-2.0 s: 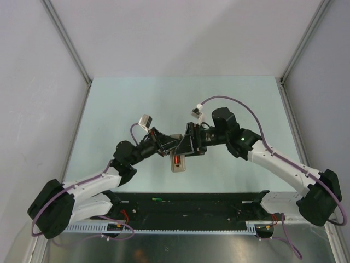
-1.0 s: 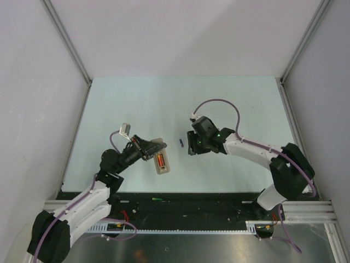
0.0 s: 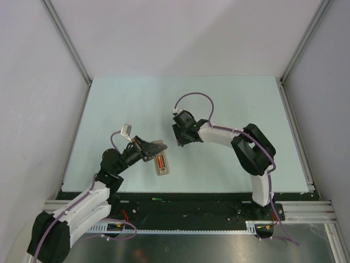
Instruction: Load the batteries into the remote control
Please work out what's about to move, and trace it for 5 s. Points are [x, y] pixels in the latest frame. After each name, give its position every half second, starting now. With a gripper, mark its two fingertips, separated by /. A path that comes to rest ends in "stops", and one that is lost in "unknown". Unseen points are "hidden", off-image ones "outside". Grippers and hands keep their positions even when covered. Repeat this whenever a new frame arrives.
beige remote control: [160, 157] [160, 157] [160, 158] [160, 158] [160, 158] [160, 158] [161, 157] [162, 147] [164, 138] [166, 138] [167, 139]
red-orange battery: [159, 162] [159, 162] [159, 162] [159, 163] [159, 163] [159, 163] [160, 161] [162, 151] [164, 142] [166, 143] [167, 144]
blue-purple battery: [182, 143] [183, 143] [183, 143] [183, 143] [183, 143] [182, 143] [187, 139] [192, 135] hidden hidden hidden
robot's left gripper: [166, 145]/[166, 145] [165, 145]/[166, 145] [165, 146]/[166, 145] [165, 146]/[166, 145] [165, 146]/[166, 146] [165, 147]/[166, 146] [165, 147]/[166, 146] [167, 133]/[168, 132] [168, 125]/[169, 123] [170, 126]/[170, 124] [171, 127]/[171, 125]
robot's right gripper: [179, 143]/[185, 140] [181, 141]/[183, 140] [180, 140]/[183, 139] [180, 141]/[184, 139] [180, 142]/[184, 140] [179, 141]/[182, 140] [184, 140]/[184, 140] [184, 127]/[184, 127] [175, 135]/[175, 135] [169, 135]/[169, 135] [169, 135]/[169, 135]

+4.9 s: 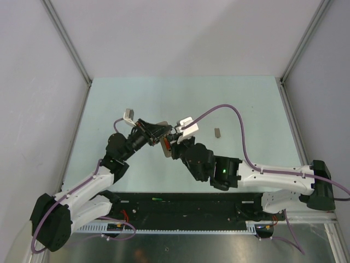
robot's right gripper: [169, 135]/[169, 135] [169, 136]/[169, 136] [169, 139]/[169, 139] [169, 141]/[169, 141] [168, 141]/[168, 141] [168, 140]/[169, 140] [168, 141]/[172, 139] [166, 142]/[174, 139] [166, 142]/[179, 138] [165, 143]/[182, 138] [155, 148]/[175, 140]

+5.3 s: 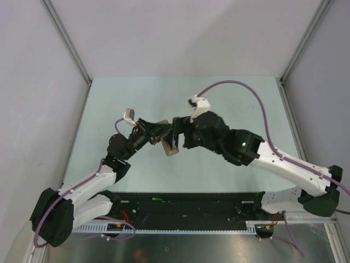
robot's right gripper: [165, 138]/[184, 133] [171, 135]/[184, 138] [166, 136]/[177, 141] [166, 135]/[176, 140] [166, 136]/[175, 142] [166, 136]/[174, 142] [165, 138]/[171, 143] [166, 139]/[171, 143] [164, 140]/[169, 144] [165, 141]/[168, 145] [165, 143]/[166, 144]

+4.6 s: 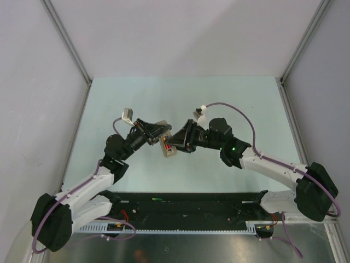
beige remote control: [166, 139] [166, 138] [166, 139] [164, 143] [162, 150] stops
red-orange battery: [166, 143] [165, 142] [165, 143] [164, 148] [161, 155] stops
blue-purple battery: [168, 142] [168, 141] [168, 142] [166, 147] [164, 153] stops
robot's left gripper: [170, 125]/[170, 124] [169, 124]/[169, 123] [169, 123]/[168, 122] [168, 130]/[168, 129] [166, 137]/[166, 136] stops
robot's right gripper: [165, 142]/[168, 146] [165, 143]/[166, 144] [169, 142]/[178, 148] [199, 128]/[212, 131] [213, 138]/[225, 139] [210, 131]/[222, 131] [213, 131]/[222, 130] [213, 131]/[222, 131] [213, 134]/[221, 134] stops

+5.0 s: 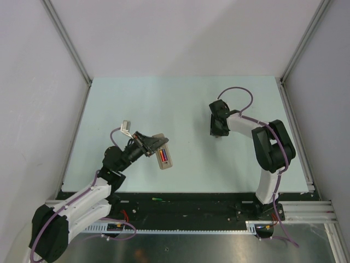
beige remote control: [162, 151] [163, 152] [164, 149] [168, 141] [170, 141] stops
red-orange battery: [162, 156] [162, 156] [164, 153] [167, 145] [170, 145] hidden [172, 146] [172, 146] hidden hidden hidden
blue-purple battery: [165, 155] [165, 156] [166, 153] [170, 145] hidden hidden hidden hidden hidden hidden hidden
beige battery cover: [217, 133] [218, 133] [213, 139] [194, 148] hidden [173, 150] [173, 148] stops
robot's left gripper: [167, 139]/[167, 138] [167, 139]/[168, 138] [169, 136]/[169, 135] [172, 128]/[173, 127] [175, 129]/[176, 128] stops
robot's right gripper: [214, 135]/[221, 135] [216, 135]/[220, 135] [213, 135]/[217, 135] [196, 151]/[200, 149] [182, 158]/[186, 156] [175, 152]/[179, 150] [174, 150]/[178, 148] stops

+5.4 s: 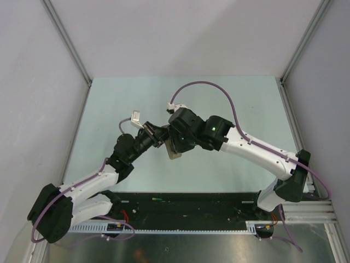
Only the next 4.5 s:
robot's right gripper: [173, 148]/[178, 147] [173, 147]/[180, 145] [173, 146]/[182, 143] [170, 145]/[185, 141] [175, 135]/[193, 132] [184, 136]/[198, 139] [177, 139]/[186, 144] [171, 146]/[179, 150] [170, 145]/[174, 148] [169, 147]/[169, 147]

